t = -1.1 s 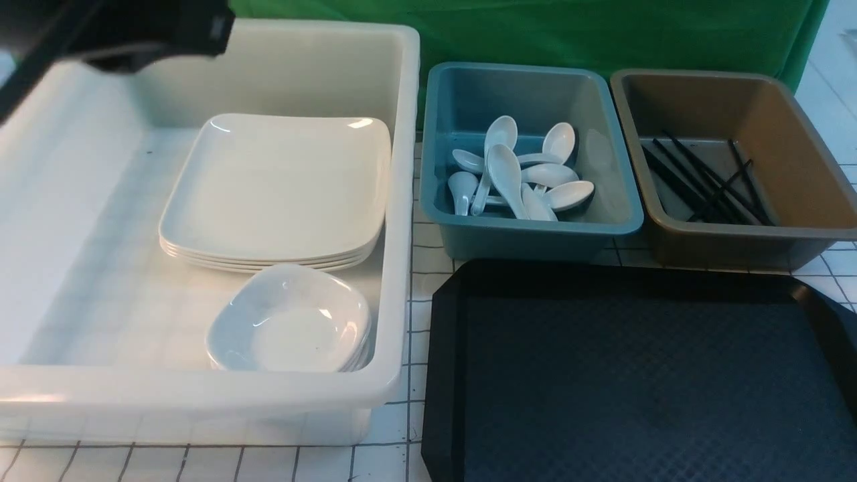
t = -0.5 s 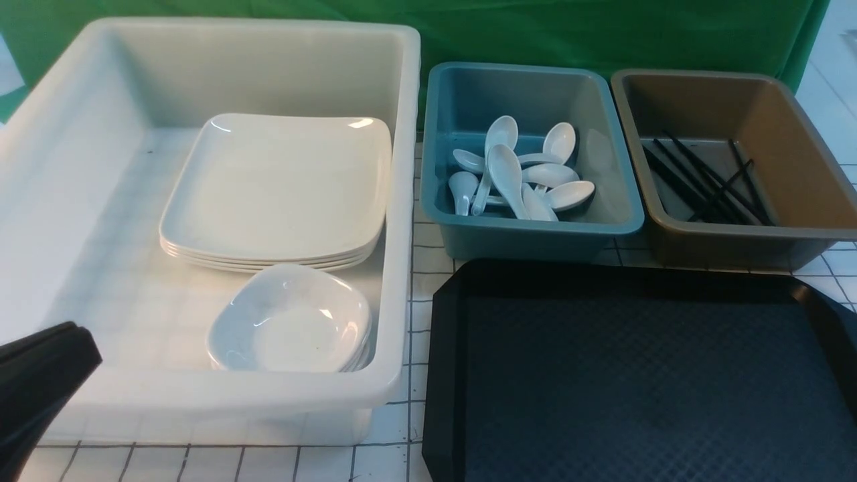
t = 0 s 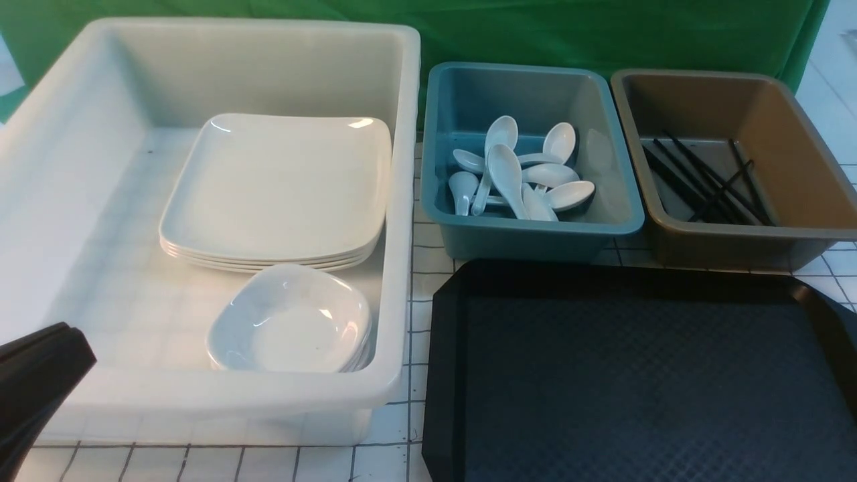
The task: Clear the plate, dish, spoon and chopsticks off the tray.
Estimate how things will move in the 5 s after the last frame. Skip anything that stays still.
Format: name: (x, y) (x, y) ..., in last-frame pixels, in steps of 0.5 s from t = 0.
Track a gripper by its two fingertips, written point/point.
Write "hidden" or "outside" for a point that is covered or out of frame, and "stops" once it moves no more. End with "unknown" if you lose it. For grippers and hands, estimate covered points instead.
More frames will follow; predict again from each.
robot's left gripper: (79, 343)/(79, 343) (75, 340)/(76, 341) outside (0, 428)/(1, 428) stops

